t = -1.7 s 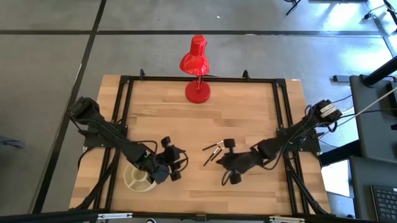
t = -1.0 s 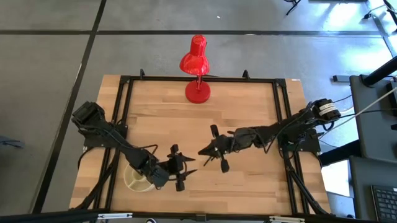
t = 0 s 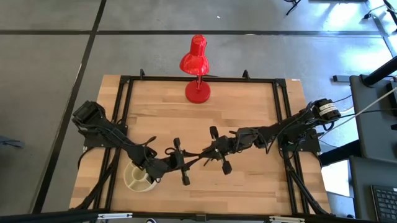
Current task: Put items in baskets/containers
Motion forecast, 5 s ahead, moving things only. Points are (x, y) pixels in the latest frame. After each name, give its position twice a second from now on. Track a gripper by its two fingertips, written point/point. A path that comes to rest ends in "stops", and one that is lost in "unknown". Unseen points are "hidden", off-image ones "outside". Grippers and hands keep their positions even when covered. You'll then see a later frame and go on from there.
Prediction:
black makeup brush: (200, 157) (178, 164) (161, 165) (154, 166) (153, 167) (152, 168) (151, 168) hidden hidden (151, 170) (151, 170)
robot's left gripper: (202, 154)/(202, 157) (183, 155)/(183, 155) (156, 163)/(156, 164) (153, 165)/(153, 166) (152, 161)/(155, 166) (158, 156)/(161, 161) (159, 155)/(162, 160) (159, 155)/(161, 160) (160, 152)/(163, 157) (188, 139)/(190, 144) (214, 140)/(215, 144)
robot's right gripper: (200, 156)/(200, 156) (202, 143)/(203, 139) (204, 141)/(205, 136) (204, 142)/(205, 137) (204, 145)/(205, 140) (203, 137)/(203, 136) (202, 131)/(202, 130) (202, 130)/(202, 128) (202, 137)/(202, 137) (219, 132)/(219, 132) (229, 139)/(230, 136)

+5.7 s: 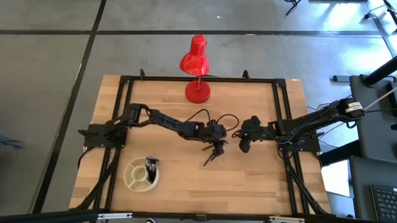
black makeup brush: (213, 146) (212, 143) (211, 140) (190, 139) (170, 143) (161, 153) (159, 163) (157, 173) (153, 170) (152, 170) hidden
robot's left gripper: (225, 137)/(226, 142) (224, 139)/(225, 143) (223, 139)/(223, 139) (210, 125)/(210, 125) (171, 135)/(171, 135) (164, 147)/(164, 147) (166, 161)/(166, 162) (162, 170)/(162, 171) (156, 167)/(157, 168) (154, 157)/(157, 162) (158, 138)/(163, 143)

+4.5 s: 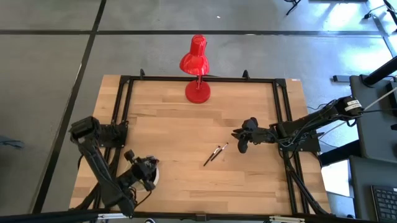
black makeup brush: (212, 156) (212, 156) (212, 156) (212, 156) (212, 156) (212, 156) (211, 155) (206, 152) (202, 149) hidden (156, 161)
robot's left gripper: (154, 157)/(157, 162) (158, 138)/(163, 143) (165, 134)/(170, 140) (185, 135)/(189, 141) (216, 145)/(218, 151) (220, 140)/(222, 146) (217, 142)/(220, 147) (216, 145)/(216, 145) (204, 136)/(204, 136) (173, 145)/(173, 145) (162, 156)/(162, 156)

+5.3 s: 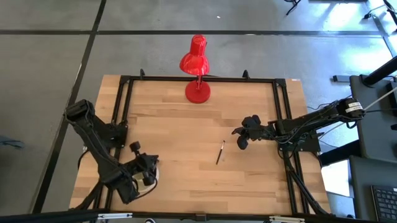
black makeup brush: (220, 153) (220, 153) (220, 153) (220, 153) (220, 153) (220, 153) (215, 149) (207, 145) hidden (153, 158) (153, 161)
robot's left gripper: (159, 156)/(159, 156) (157, 156)/(158, 158) (161, 145)/(165, 152) (185, 133)/(189, 139) (221, 133)/(224, 138) (224, 138)/(227, 143) (222, 142)/(222, 142) (196, 127)/(196, 127) (163, 138)/(163, 138) (156, 148)/(156, 148) (154, 151)/(155, 152)
robot's right gripper: (234, 131)/(235, 130) (234, 131)/(235, 130) (234, 131)/(234, 131) (235, 139)/(235, 139) (240, 139)/(240, 139) stops

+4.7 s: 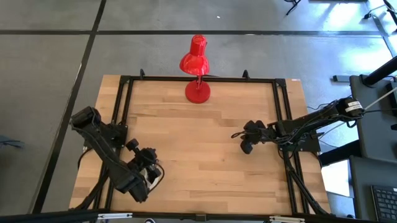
black makeup brush: (153, 158) (153, 162) hidden hidden hidden hidden (152, 170) stops
robot's left gripper: (155, 149)/(155, 149) (154, 151)/(156, 153) (161, 143)/(165, 149) (149, 141)/(152, 145) (146, 152)/(148, 154) (163, 131)/(164, 133) (181, 121)/(181, 121) (168, 112)/(168, 112) (155, 111)/(155, 111) (150, 112)/(150, 112) (153, 116)/(153, 116)
robot's right gripper: (240, 138)/(241, 138) (240, 138)/(240, 138) (231, 138)/(231, 138) (228, 140)/(228, 139) (228, 140)/(228, 140) (224, 137)/(224, 136) (237, 120)/(237, 120) (250, 122)/(250, 122) stops

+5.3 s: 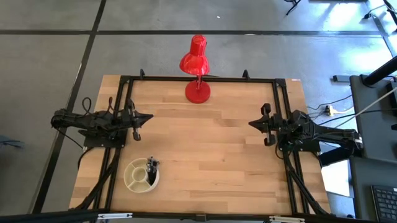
robot's right gripper: (249, 123)/(249, 123) (251, 124)/(251, 124) (251, 128)/(251, 128) (250, 126)/(250, 125) (251, 126)/(250, 126) (251, 112)/(251, 112) (249, 117)/(249, 117) stops

